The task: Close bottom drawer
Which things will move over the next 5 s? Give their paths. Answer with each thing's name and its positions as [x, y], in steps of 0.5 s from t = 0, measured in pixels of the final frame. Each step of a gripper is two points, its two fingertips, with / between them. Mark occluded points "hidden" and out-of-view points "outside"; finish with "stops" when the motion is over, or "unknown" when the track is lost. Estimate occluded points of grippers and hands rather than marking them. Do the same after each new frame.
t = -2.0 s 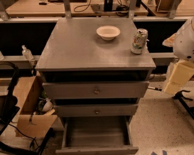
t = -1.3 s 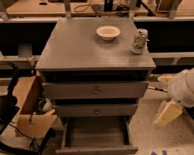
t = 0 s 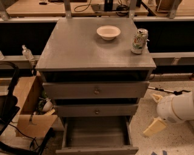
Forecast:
robot gripper with yellow fingers: [151, 95]/[144, 135] [145, 105]/[137, 139] [141, 115]/[129, 145] [140, 122]/[127, 150] [139, 128]/[127, 153] [136, 136]/[128, 154] [131, 148]/[127, 154] outside outside [125, 154]/[125, 154] [118, 152]/[119, 154]

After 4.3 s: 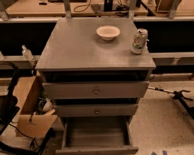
grey wooden drawer with knob: [97, 136] [97, 136] [97, 135] [97, 135] [97, 133] [97, 132] [97, 131] [97, 129] [97, 127] [97, 126] [97, 125]
robot gripper with yellow fingers: outside [121, 154]/[122, 154] [117, 152]/[118, 154] [116, 150]/[117, 153] [116, 147]/[116, 150] [115, 146]/[115, 148] [115, 146]/[115, 148] [112, 143]/[113, 145] [112, 140]/[112, 143] [110, 137]/[111, 140] [109, 134]/[110, 136]

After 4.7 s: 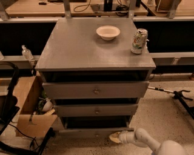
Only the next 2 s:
grey wooden drawer with knob: [97, 126] [96, 125] [97, 124] stops
robot gripper with yellow fingers: [109, 136]/[110, 138] [109, 133]/[110, 135] [110, 130]/[111, 132] [111, 127]/[112, 130] [112, 127]/[112, 129]

